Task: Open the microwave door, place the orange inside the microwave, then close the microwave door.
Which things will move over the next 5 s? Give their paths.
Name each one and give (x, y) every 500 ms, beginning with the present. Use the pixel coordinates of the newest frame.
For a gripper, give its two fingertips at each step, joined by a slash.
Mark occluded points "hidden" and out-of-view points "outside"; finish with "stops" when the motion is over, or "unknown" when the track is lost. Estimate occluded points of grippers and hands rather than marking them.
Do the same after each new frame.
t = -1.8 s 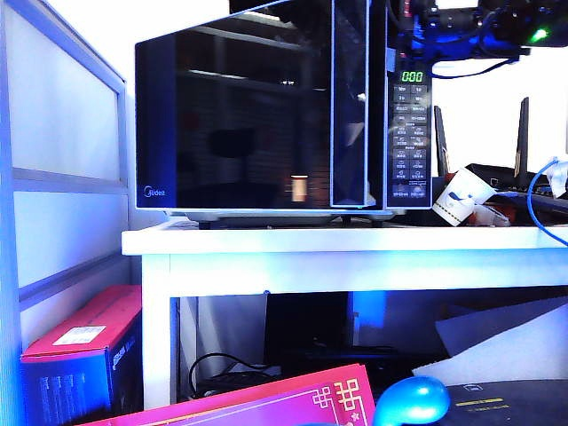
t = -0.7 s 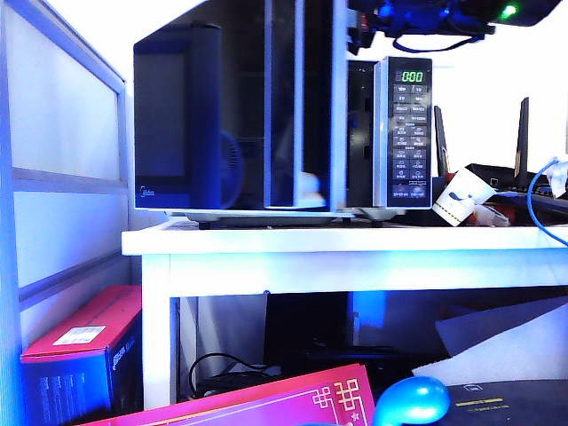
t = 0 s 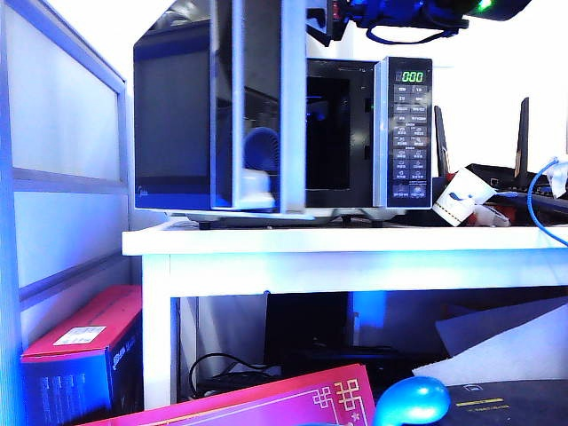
orange: hidden hidden (297, 63) (301, 61) (320, 54) (328, 51) (334, 45) (340, 35) (342, 32) (346, 31) (355, 35)
left gripper: outside outside (287, 53)/(304, 33) (292, 51)/(308, 31) (310, 44)/(328, 23) (318, 40)/(335, 18) (323, 34)/(340, 12) (327, 26)/(343, 2) (329, 24)/(344, 2) (329, 25)/(343, 4) (326, 33)/(336, 20)
right gripper: (270, 2)/(272, 23) (272, 2)/(274, 23) (280, 2)/(283, 21) (326, 4)/(327, 26) (357, 8)/(357, 30) (365, 12)/(369, 34) (359, 22)/(366, 51) (344, 17)/(352, 48) (320, 13)/(339, 43) (308, 12)/(333, 39) (321, 17)/(345, 41)

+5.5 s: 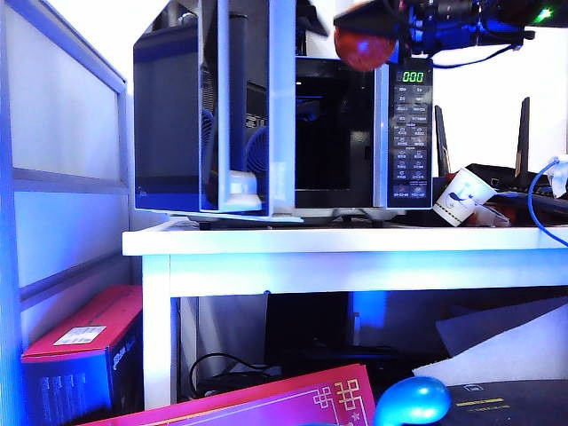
black microwave door: (217, 106) (191, 106) (147, 106) (141, 106) (154, 105) (171, 105) (112, 106) (86, 107) (97, 107) (104, 106) (103, 106)
orange: (365, 38) (345, 104) (325, 125) (312, 140) (289, 151) (265, 160) (263, 156) (269, 156) (273, 158) (277, 161) (277, 166)
left gripper: (323, 41)/(329, 35) (244, 64)/(280, 51) (239, 67)/(282, 53) (241, 63)/(286, 47) (240, 59)/(285, 43) (239, 58)/(282, 41) stops
right gripper: (334, 21)/(357, 43) (315, 96)/(345, 103) (296, 120)/(331, 122) (285, 138)/(321, 136) (262, 150)/(300, 148) (239, 158)/(277, 156) (238, 156)/(276, 153) (245, 159)/(282, 155) (249, 163)/(288, 159) (253, 167)/(293, 163) (251, 169)/(295, 165)

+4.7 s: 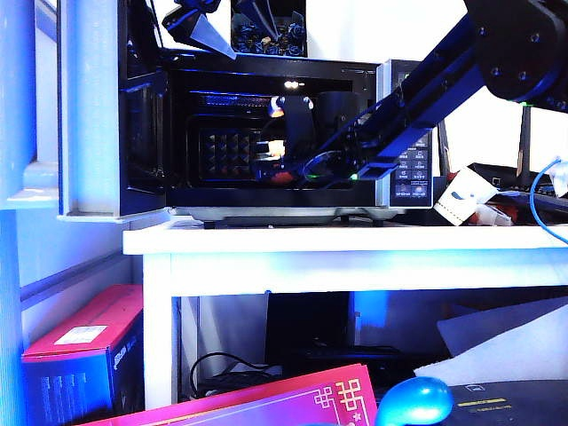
orange: (279, 162) (277, 167) (277, 167) (277, 167) (277, 167) (277, 167) (277, 167) (277, 167) (274, 167) (250, 168) (226, 169)
right gripper: (254, 169)/(295, 164) (250, 167)/(295, 163) (249, 151)/(288, 150) (249, 149)/(284, 150) (243, 145)/(279, 145) (238, 132)/(273, 133) (245, 120)/(279, 123) (253, 136)/(289, 141) (248, 150)/(283, 153) (259, 128)/(292, 133) (269, 106)/(301, 112)

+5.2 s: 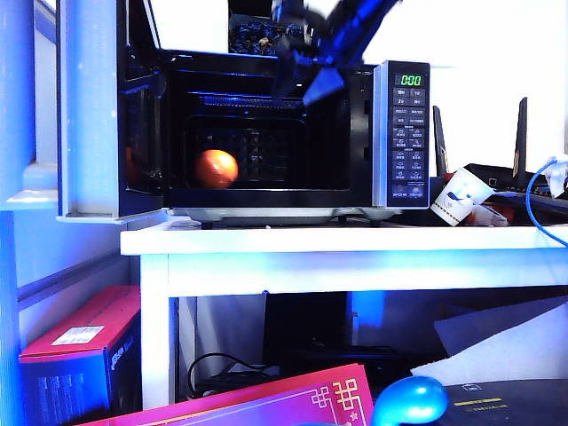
black microwave door: (103, 106) (103, 106) (103, 106) (105, 106) (148, 106) (204, 106) (231, 106) (249, 107) (267, 110) (275, 116) (273, 123)
orange: (217, 170) (204, 170) (207, 171) (208, 171) hidden hidden hidden hidden hidden hidden hidden
left gripper: outside outside outside outside outside outside outside outside outside (302, 23)/(295, 14) (304, 52)/(300, 40)

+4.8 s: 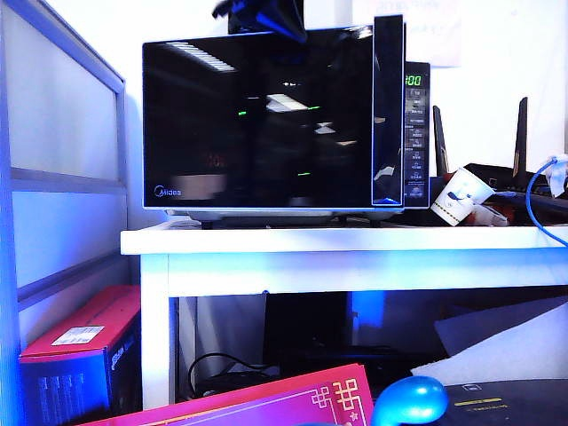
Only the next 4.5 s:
black microwave door: (275, 120) (272, 126) (269, 128) stops
left gripper: (305, 41)/(300, 30) (302, 64)/(299, 50) (311, 78)/(309, 61) (292, 55)/(288, 36) outside outside outside outside outside outside

